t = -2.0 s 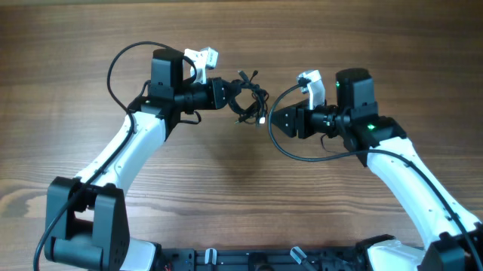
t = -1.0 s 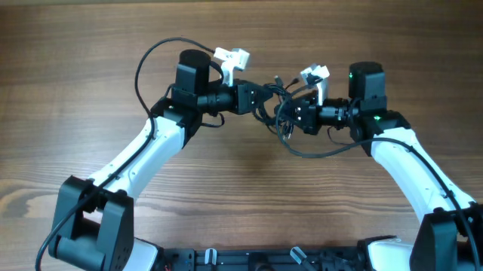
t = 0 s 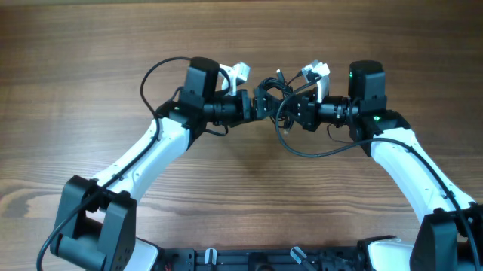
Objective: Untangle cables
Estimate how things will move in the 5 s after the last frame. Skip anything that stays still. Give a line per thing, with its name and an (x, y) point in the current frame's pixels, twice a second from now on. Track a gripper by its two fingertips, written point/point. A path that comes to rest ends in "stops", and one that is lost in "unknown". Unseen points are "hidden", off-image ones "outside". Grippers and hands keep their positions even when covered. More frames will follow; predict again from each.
tangled black cable bundle: (277, 101) (277, 102) (276, 105) (266, 106) (265, 104) (276, 115) (273, 101) (268, 91) (270, 92) (265, 91) (245, 76)
robot's left gripper: (259, 112)/(280, 106) (263, 95)/(266, 95) (262, 93)/(262, 93) (256, 95)/(256, 95) (248, 90)/(249, 91) (266, 102)/(266, 102) (266, 95)/(266, 95) (246, 86)/(246, 86) (252, 92)/(252, 92) (251, 93)/(251, 93) (219, 83)/(219, 83)
robot's right gripper: (278, 104)/(279, 103) (274, 111)/(281, 105) (312, 96)/(322, 87) (281, 102)/(286, 107) (292, 94)/(303, 119) (293, 100)/(293, 100) (278, 86)/(293, 100) (272, 109)/(290, 96) (276, 106)/(294, 99) (286, 114)/(287, 114) (295, 103)/(314, 110)

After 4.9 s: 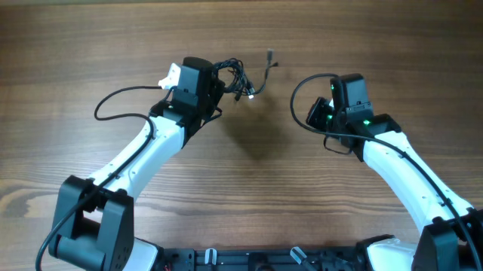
tangled black cable bundle: (240, 77) (264, 75) (263, 85) (267, 87) (272, 89) (274, 90) (275, 91) (276, 92) (280, 96) (286, 103) (285, 98)
robot's left gripper: (216, 85)/(216, 85) (248, 75)/(248, 75) (247, 83)/(247, 83) (253, 86)/(253, 86) (254, 87)/(254, 87) (259, 90)/(259, 90) (239, 79)/(239, 79) (260, 92)/(260, 92) (270, 98)/(271, 98) (273, 96)/(274, 96) (265, 87)/(266, 87)
robot's right gripper: (311, 112)/(315, 114) (284, 94)/(312, 106) (295, 95)/(316, 103) (286, 101)/(291, 102) (283, 99)/(288, 100) (287, 97)/(287, 97) (315, 105)/(319, 108) (290, 99)/(305, 102) (309, 94)/(327, 101) (319, 122)/(333, 130) (295, 105)/(295, 105)

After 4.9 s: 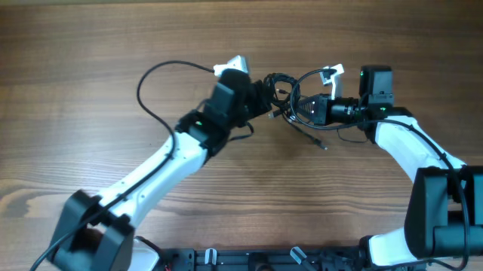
tangled black cable bundle: (286, 100) (278, 92) (254, 77) (259, 84) (263, 94) (264, 109) (262, 107) (275, 108) (282, 103) (285, 93) (285, 88)
robot's left gripper: (270, 90)/(270, 90) (253, 74)/(253, 74) (230, 63)/(230, 63) (257, 88)/(257, 88) (240, 73)/(241, 73) (248, 96)/(249, 96) (251, 88)/(251, 88) (260, 89)/(271, 89) (246, 90)/(253, 86) (255, 102)/(271, 95) (255, 122)/(290, 126)
robot's right gripper: (293, 106)/(293, 106) (303, 129)/(303, 129) (288, 129)/(298, 123) (281, 120)/(287, 114) (285, 128)/(297, 124) (283, 104)/(310, 95) (293, 102)/(313, 97) (289, 104)/(289, 104) (296, 95)/(297, 95) (298, 94)/(299, 94) (301, 84)/(301, 84)

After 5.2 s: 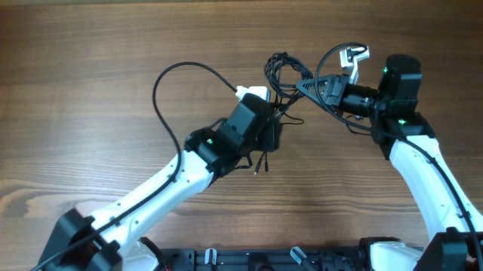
tangled black cable bundle: (285, 88) (285, 91) (285, 93) (283, 92) (286, 91) (287, 89) (288, 85) (280, 102) (274, 114) (271, 119) (271, 118)
robot's left gripper: (260, 125)/(279, 127) (236, 107)/(263, 107) (252, 108)/(285, 110) (246, 102)/(275, 102) (269, 108)/(269, 108) (268, 93)/(268, 93) (247, 100)/(283, 101) (253, 91)/(283, 95) (260, 97)/(287, 98) (258, 98)/(283, 98) (250, 106)/(274, 105)
robot's right gripper: (298, 85)/(298, 86) (301, 95)/(301, 95) (299, 96)/(300, 96) (295, 102)/(295, 102) (295, 98)/(295, 98) (295, 101)/(295, 101) (301, 89)/(302, 89) (293, 108)/(294, 108) (284, 115)/(284, 114) (281, 117)/(282, 117) (280, 118)/(281, 118)

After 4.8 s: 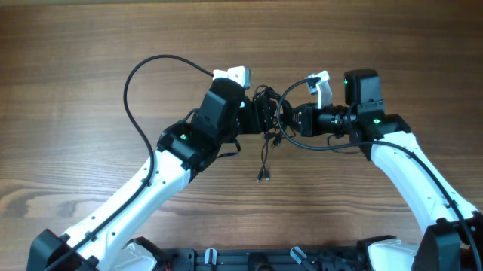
tangled black cable bundle: (272, 118) (270, 119) (269, 119) (291, 121) (278, 120) (270, 120) (272, 127) (269, 119) (241, 97) (238, 85) (253, 83)
robot's left gripper: (249, 106)/(274, 105) (250, 100)/(270, 99) (258, 100)/(260, 100) (239, 76)/(239, 76) (253, 106)/(267, 104) (256, 101)/(264, 99) (261, 107)/(267, 106) (251, 96)/(251, 96) (226, 79)/(226, 79) (222, 73)/(222, 73) (247, 47)/(247, 47)
robot's right gripper: (282, 117)/(282, 117) (279, 120)/(280, 120) (278, 121)/(279, 121) (303, 118)/(305, 118) (283, 116)/(284, 115) (279, 121)/(279, 121) (276, 124)/(276, 124) (286, 117)/(288, 116) (271, 108)/(292, 110) (246, 90)/(262, 103) (241, 101)/(260, 112)

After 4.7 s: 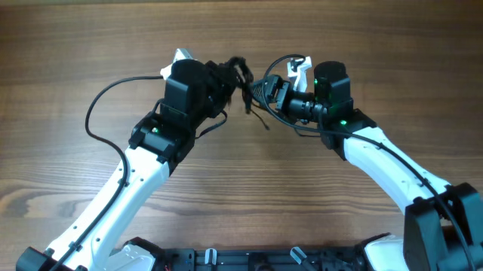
tangled black cable bundle: (243, 82) (259, 83) (275, 84) (295, 84) (312, 79) (297, 68) (297, 68) (295, 68) (292, 70) (300, 69) (280, 94)
robot's left gripper: (233, 70)/(234, 70) (253, 52)/(254, 52) (281, 64)/(281, 64) (291, 74)/(291, 74) (287, 67)/(287, 67) (240, 77)/(267, 61) (274, 84)/(283, 70) (233, 51)/(263, 42) (193, 60)/(229, 52) (175, 44)/(208, 42) (239, 79)/(266, 82)
robot's right gripper: (244, 89)/(260, 103) (265, 93)/(276, 104) (277, 69)/(284, 84) (274, 83)/(283, 83) (322, 70)/(334, 82) (318, 70)/(334, 78) (323, 86)/(343, 101) (297, 57)/(321, 65) (295, 62)/(296, 62) (308, 66)/(308, 66) (288, 89)/(289, 89)

